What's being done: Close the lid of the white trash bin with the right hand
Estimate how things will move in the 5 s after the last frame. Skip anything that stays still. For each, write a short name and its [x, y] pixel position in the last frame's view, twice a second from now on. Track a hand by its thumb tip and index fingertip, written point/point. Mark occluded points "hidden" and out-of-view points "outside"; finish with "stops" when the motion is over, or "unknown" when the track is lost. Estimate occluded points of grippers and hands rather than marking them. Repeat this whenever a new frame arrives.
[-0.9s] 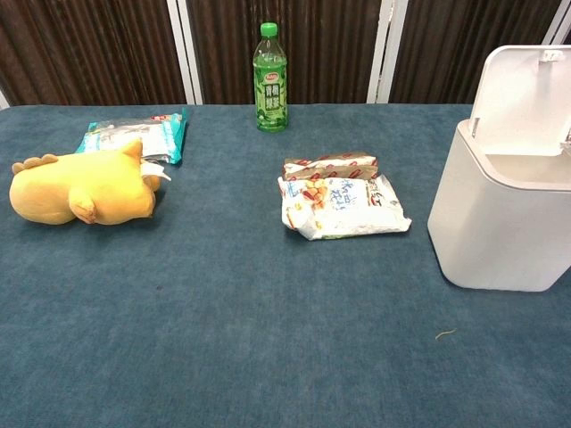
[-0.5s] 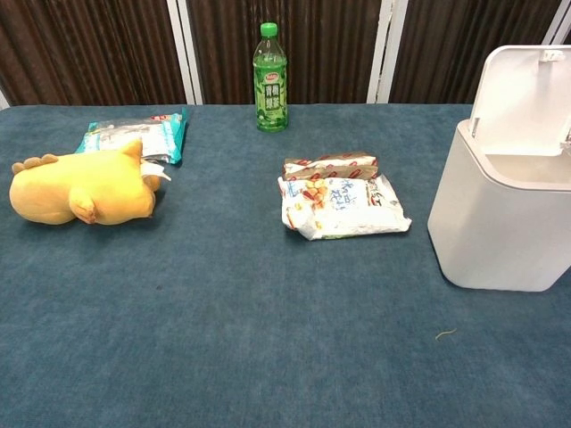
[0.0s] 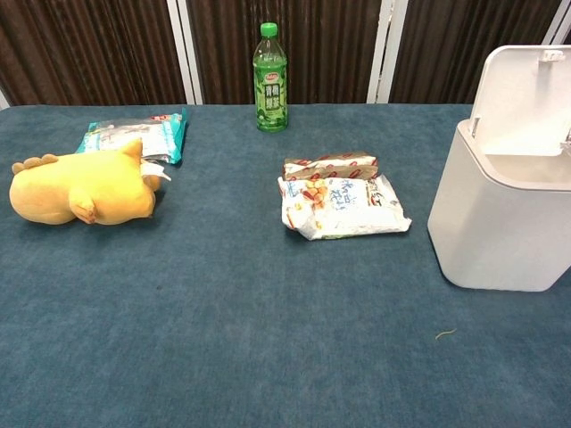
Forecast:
white trash bin lid: [534, 101] [534, 101] [534, 101] [534, 101] [535, 101] [540, 103] [534, 131] [532, 149] stops
black right robot hand: outside outside outside outside [566, 78]/[514, 44] [569, 83]/[531, 53] [569, 145]/[534, 121] [569, 178]/[544, 161] [569, 168]/[546, 149] outside outside

